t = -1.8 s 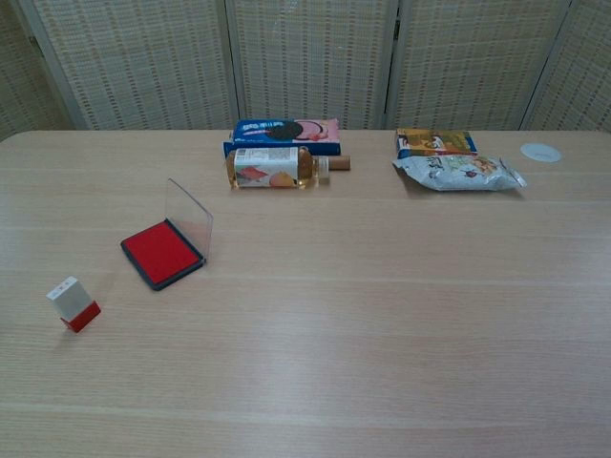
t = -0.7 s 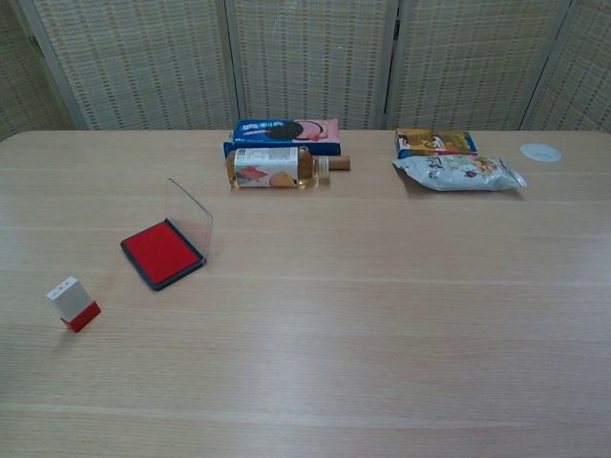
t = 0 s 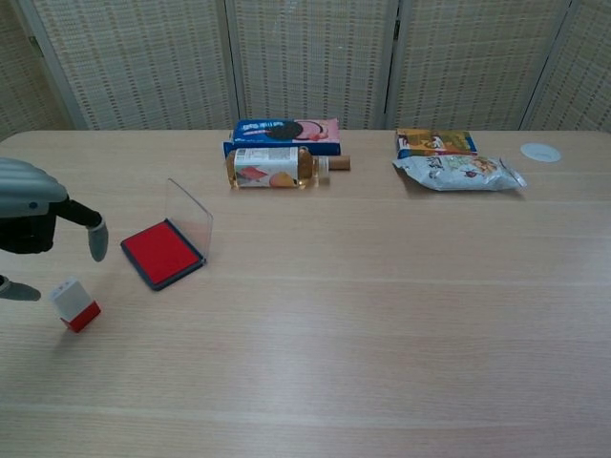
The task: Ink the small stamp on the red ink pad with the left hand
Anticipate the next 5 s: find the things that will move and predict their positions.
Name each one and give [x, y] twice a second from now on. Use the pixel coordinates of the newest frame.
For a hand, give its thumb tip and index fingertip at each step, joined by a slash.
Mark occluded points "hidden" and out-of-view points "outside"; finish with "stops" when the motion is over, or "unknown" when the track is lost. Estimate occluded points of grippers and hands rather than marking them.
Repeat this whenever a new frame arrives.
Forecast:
small white and red stamp: [74, 304] [74, 304] [74, 304] [74, 304] [72, 307] [71, 309] [71, 312] [69, 313] [79, 281] [113, 239] [147, 228]
left robot hand: [38, 296]/[98, 260] [40, 281]/[100, 242] [24, 289]/[68, 257] [23, 296]/[66, 265] [33, 306]/[73, 276] [41, 313]/[74, 284] [45, 320]/[85, 289] [50, 322]/[81, 294] [63, 290]/[89, 262] [99, 245]/[123, 220] [133, 232]/[155, 212]

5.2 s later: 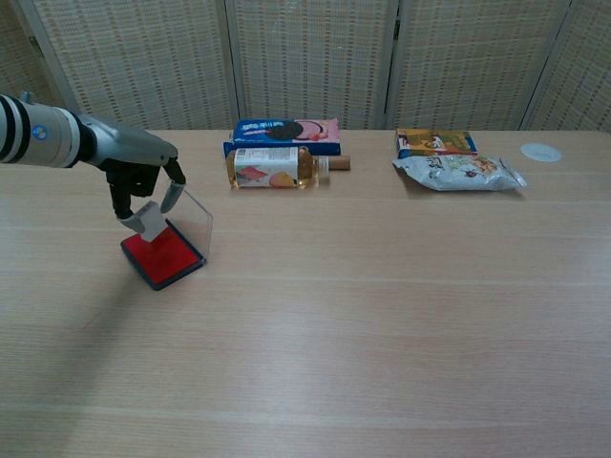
small white and red stamp: [156, 227] [164, 239] [162, 244] [160, 246] [162, 240] [139, 229] [103, 227] [88, 239] [91, 257] [90, 265] [85, 265]
left robot hand: [142, 230]/[163, 211] [155, 242]/[175, 223] [152, 250]/[172, 230] [154, 253]/[173, 235] [152, 244]/[173, 225] [130, 234]/[151, 212] [94, 233]/[115, 210] [76, 246]/[97, 223] [80, 263]/[100, 240] [79, 271]/[104, 246] [67, 264]/[114, 221]

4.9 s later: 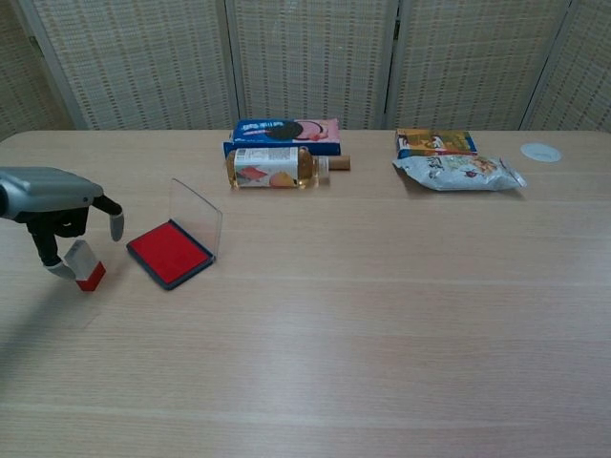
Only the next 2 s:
left robot hand: [74, 277]/[116, 239] [42, 213]/[105, 145] outside outside outside

